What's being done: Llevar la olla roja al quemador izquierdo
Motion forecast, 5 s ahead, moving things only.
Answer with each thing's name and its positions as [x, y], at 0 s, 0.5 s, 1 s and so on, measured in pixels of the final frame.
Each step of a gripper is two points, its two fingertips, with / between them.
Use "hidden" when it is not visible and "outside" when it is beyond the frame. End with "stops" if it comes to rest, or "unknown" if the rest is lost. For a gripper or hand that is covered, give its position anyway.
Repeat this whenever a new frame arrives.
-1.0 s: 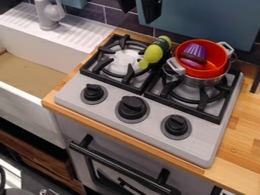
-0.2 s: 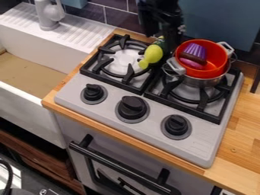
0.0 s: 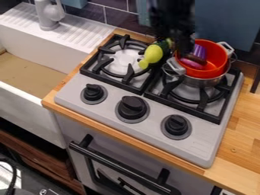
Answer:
red pot with gray handles: [201, 59] [201, 59] [201, 59] [199, 58] [197, 57] [190, 55] [185, 49] [186, 39] [171, 29] [138, 17] [105, 6]
steel pot with wire handles: [200, 67] [200, 67] [200, 67] [198, 66] [196, 65] [189, 64] [184, 60] [185, 52] [171, 44] [139, 32] [108, 20]
purple and pink toy cupcake: [193, 56] [193, 56] [194, 57] hidden hidden hidden [182, 49] [187, 38] [173, 26] [143, 14] [112, 1]
black robot gripper: [161, 40]/[184, 55] [186, 52]/[209, 71] [189, 57]/[210, 77] [188, 62]/[207, 84] [187, 66]/[204, 92] [185, 64]/[198, 88] [185, 56]/[196, 77] [187, 48]/[200, 69] [174, 38]/[186, 60] [139, 25]/[151, 47] [104, 12]/[117, 34]

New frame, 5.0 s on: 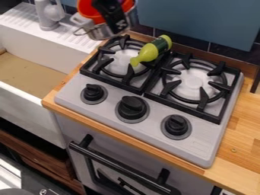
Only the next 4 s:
red pot with gray handles: [105, 6] [102, 31] [103, 49] [106, 57] [110, 61] [111, 64] stops
steel pot with wire handles: [108, 20] [105, 44] [106, 61] [108, 68] [112, 72] [113, 73] stops
purple and pink toy cupcake: [112, 1] [109, 27] [110, 42] hidden hidden hidden [111, 62] [113, 61] [115, 61]
green olive oil bottle: [153, 50] [153, 50] [155, 50] [162, 50] [167, 50] stops
black robot gripper: [104, 12]/[117, 34] [97, 40]/[110, 62] [97, 61]/[111, 82] [100, 71]/[114, 91] [104, 75]/[118, 95] [105, 72]/[122, 93] [109, 59]/[129, 82] [117, 38]/[137, 57] [121, 26]/[141, 42]

